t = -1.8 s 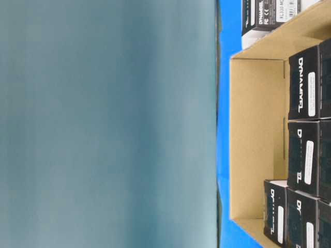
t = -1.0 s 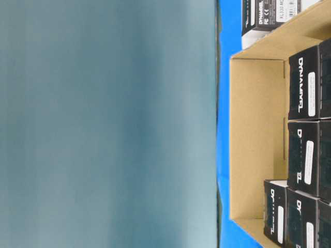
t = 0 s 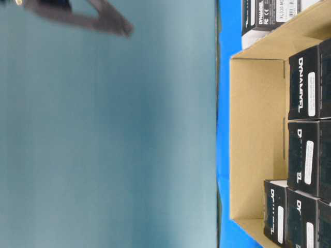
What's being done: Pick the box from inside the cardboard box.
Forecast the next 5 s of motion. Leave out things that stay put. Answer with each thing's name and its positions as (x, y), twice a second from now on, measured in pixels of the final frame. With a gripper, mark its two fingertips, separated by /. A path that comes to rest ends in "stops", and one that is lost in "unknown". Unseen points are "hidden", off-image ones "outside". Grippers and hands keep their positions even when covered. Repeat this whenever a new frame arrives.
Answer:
small black and white Dynamixel box: (289, 212) (289, 212) (289, 212) (289, 212) (289, 212) (289, 212) (289, 212) (289, 212) (289, 212) (286, 210) (283, 208)
robot's right gripper: (124, 32)/(124, 33) (153, 117)/(153, 117) (182, 164)/(181, 163) (208, 189)/(193, 179) (256, 203)/(230, 189) (269, 225)/(241, 206) (270, 231)/(242, 211) (267, 237)/(240, 216) (278, 234)/(249, 214) (273, 226)/(246, 206) (268, 223)/(242, 204)

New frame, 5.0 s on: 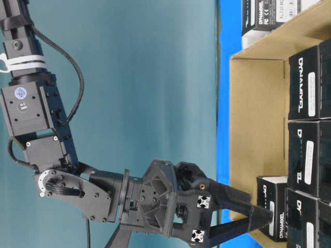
small black and white Dynamixel box: (283, 208) (282, 208) (282, 208) (282, 208) (280, 204) (222, 183) (160, 106) (188, 31) (244, 0) (269, 1) (290, 2)
robot's right gripper: (268, 223)/(242, 204) (257, 234)/(234, 213) (264, 232)/(238, 214) (304, 221)/(270, 205) (304, 224)/(278, 211) (231, 221)/(218, 209) (141, 132)/(141, 132) outside/(186, 10) outside outside outside/(295, 1)

